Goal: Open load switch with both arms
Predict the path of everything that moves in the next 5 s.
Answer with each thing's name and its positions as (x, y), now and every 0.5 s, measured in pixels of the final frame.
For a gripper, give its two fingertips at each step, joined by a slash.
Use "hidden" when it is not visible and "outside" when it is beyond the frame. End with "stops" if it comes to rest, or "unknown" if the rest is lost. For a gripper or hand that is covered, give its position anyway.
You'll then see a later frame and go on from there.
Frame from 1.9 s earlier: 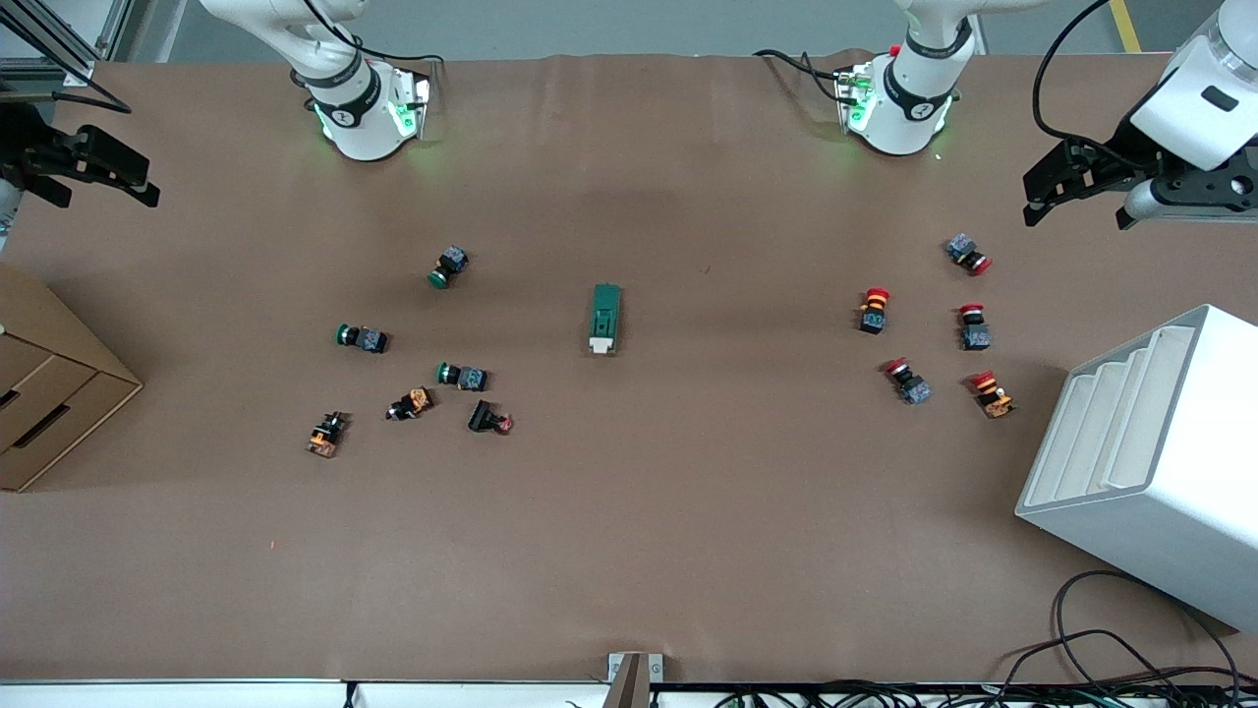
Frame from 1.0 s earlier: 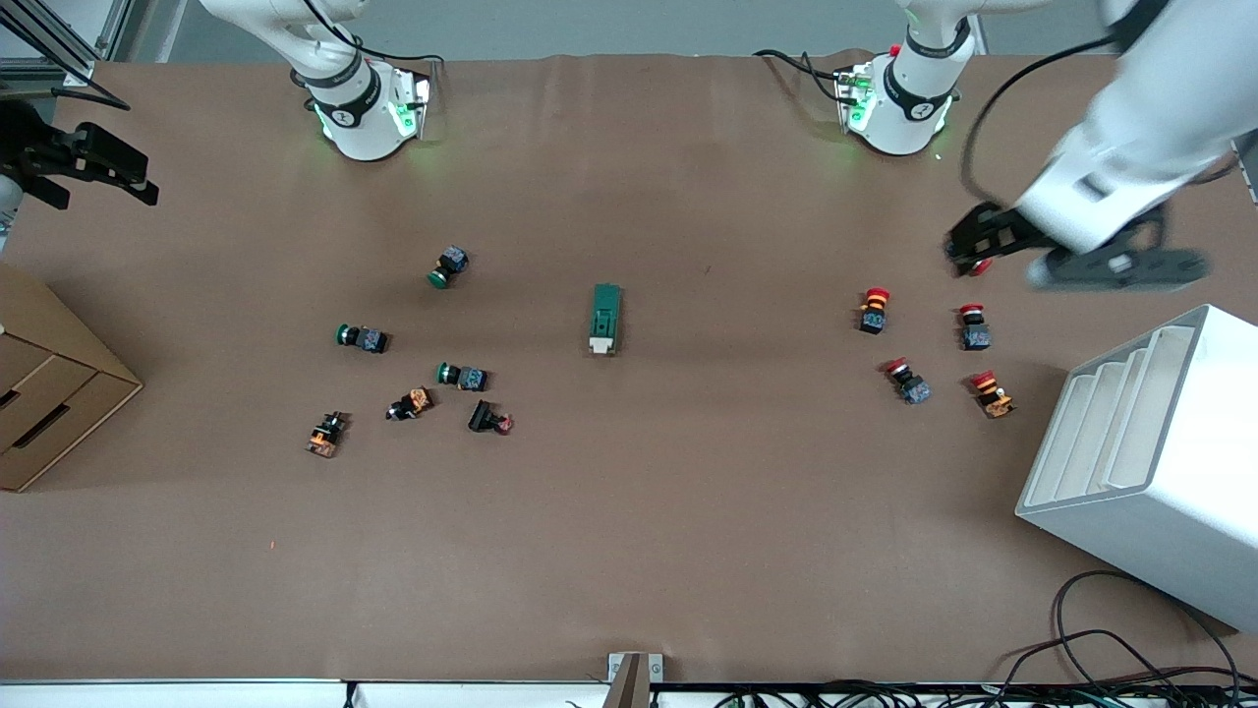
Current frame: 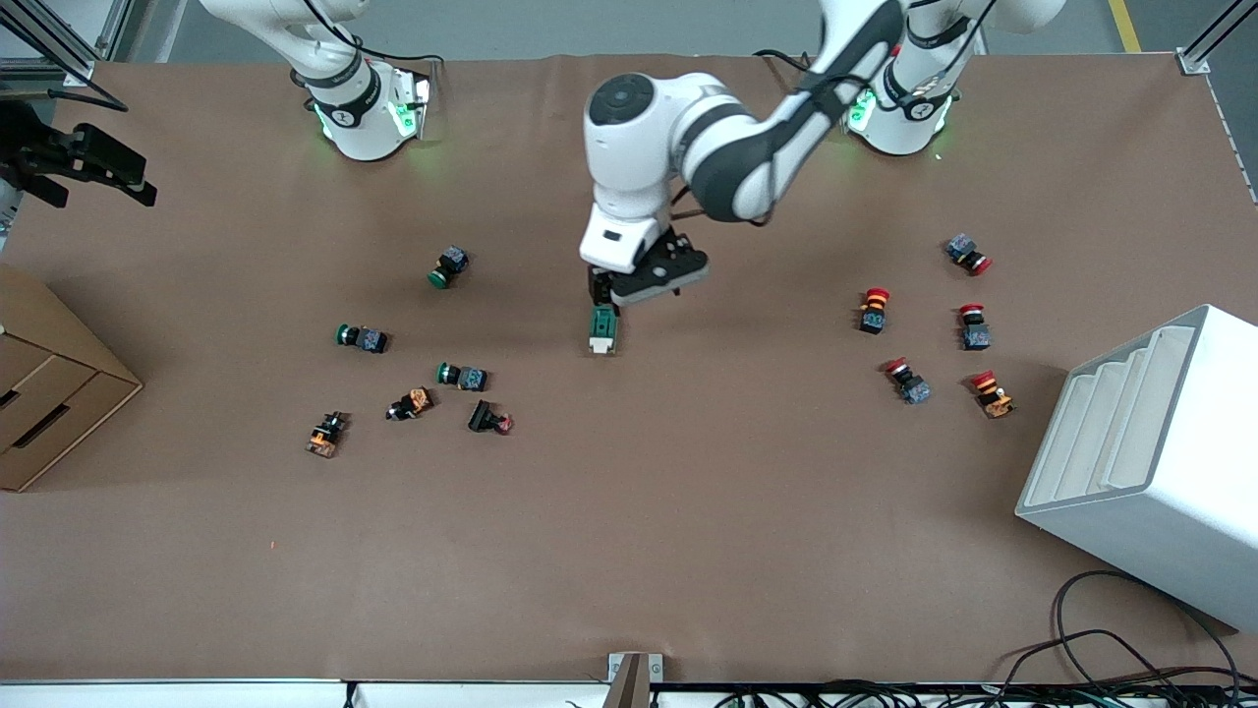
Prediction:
robot's left gripper: (617, 311)/(672, 292) (582, 291)/(631, 273) (580, 278)/(628, 268) (589, 276)/(635, 274) (591, 282)/(637, 283) (592, 282)/(638, 284) (582, 264)/(629, 267) (585, 263)/(631, 265) (582, 267)/(629, 268) stops
robot's right gripper: (69, 200)/(151, 198) (74, 214)/(156, 213) (110, 284)/(186, 284) (195, 285)/(263, 307) (396, 272)/(443, 316) (523, 285)/(550, 335) (562, 311)/(578, 360) (579, 308)/(593, 356) (583, 300)/(598, 348) (583, 269)/(600, 318) (586, 253)/(604, 301)

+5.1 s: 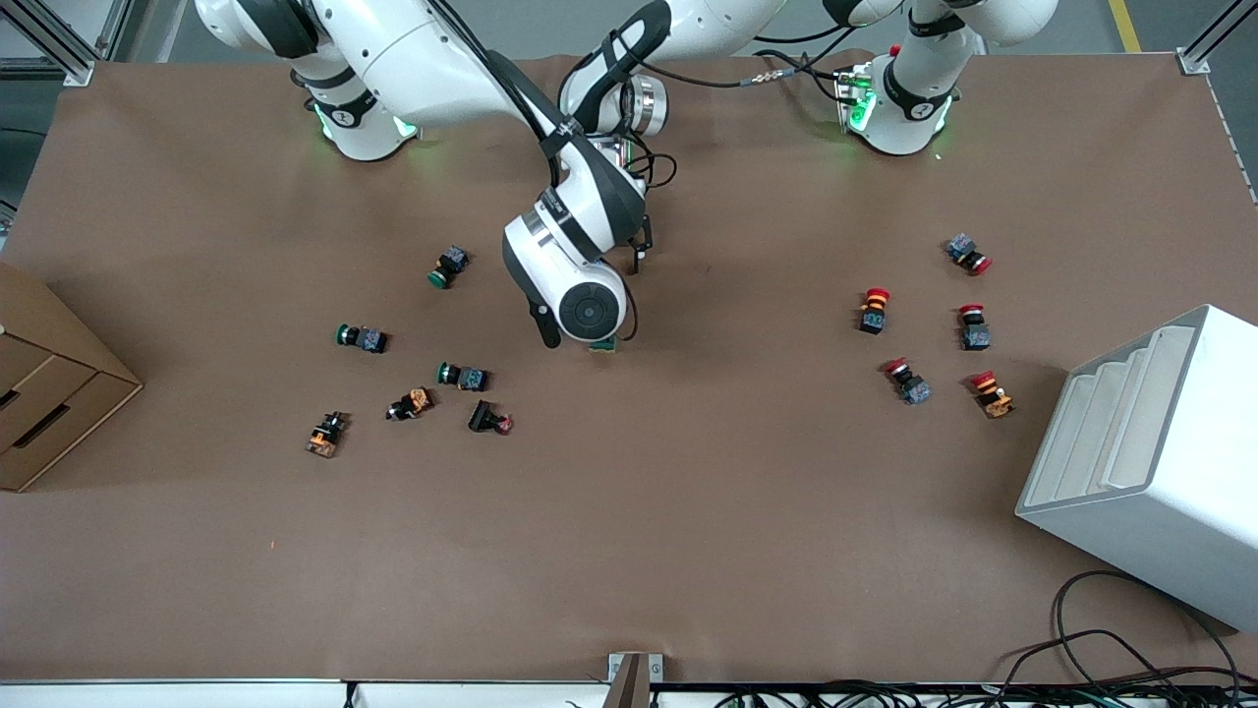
robot's left gripper: (588, 273)/(635, 273) (588, 274)/(635, 273) (588, 274)/(635, 274) (587, 273)/(633, 273) (581, 274)/(628, 274) (563, 285)/(613, 277) (582, 322)/(637, 306) (676, 375)/(738, 347) (823, 390)/(896, 363) (938, 331)/(1024, 322) (1035, 278)/(1125, 274)
robot's right gripper: (587, 252)/(605, 300) (587, 248)/(605, 295) (586, 245)/(604, 292) (571, 271)/(595, 317) (472, 321)/(515, 359) (311, 350)/(370, 370) (181, 355)/(247, 355) (98, 325)/(171, 327) (72, 308)/(149, 311) (81, 303)/(160, 302) (81, 280)/(160, 280)

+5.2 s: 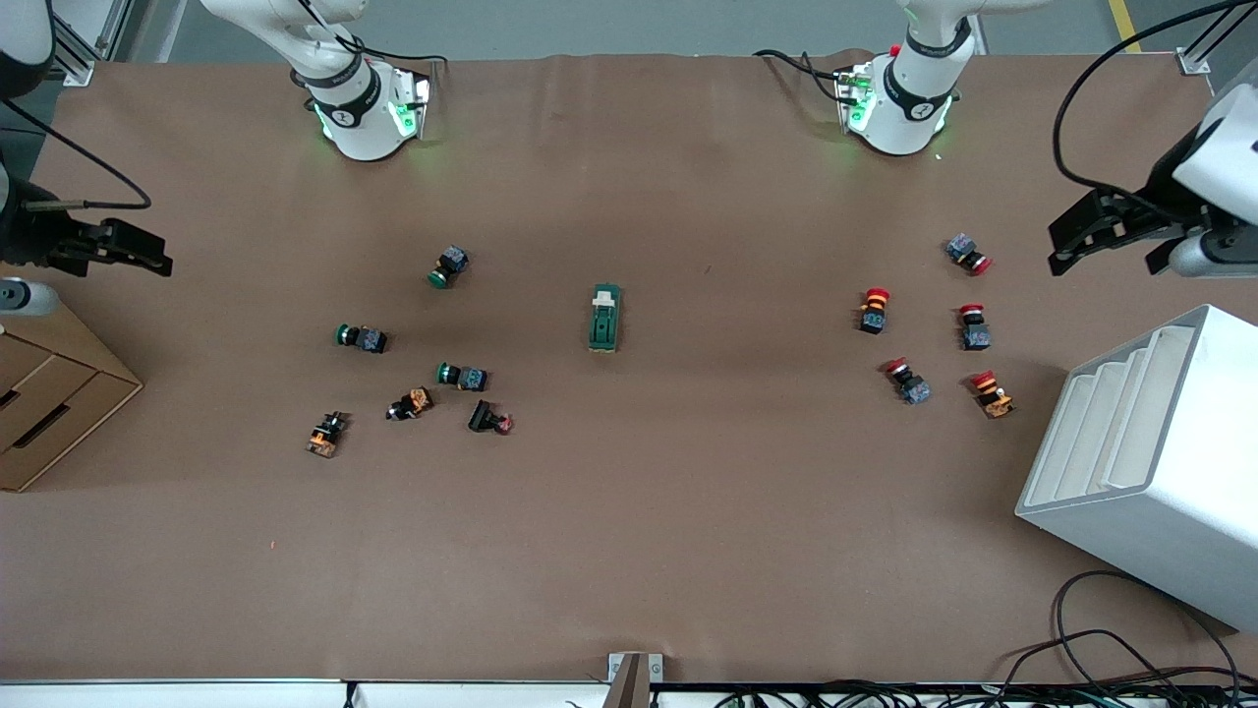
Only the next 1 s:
robot's left gripper: (1057, 269)/(1148, 267) (1084, 229)/(1179, 233) (1064, 202)/(1155, 209)
robot's right gripper: (88, 269)/(166, 268) (63, 234)/(146, 234) (46, 202)/(132, 202)

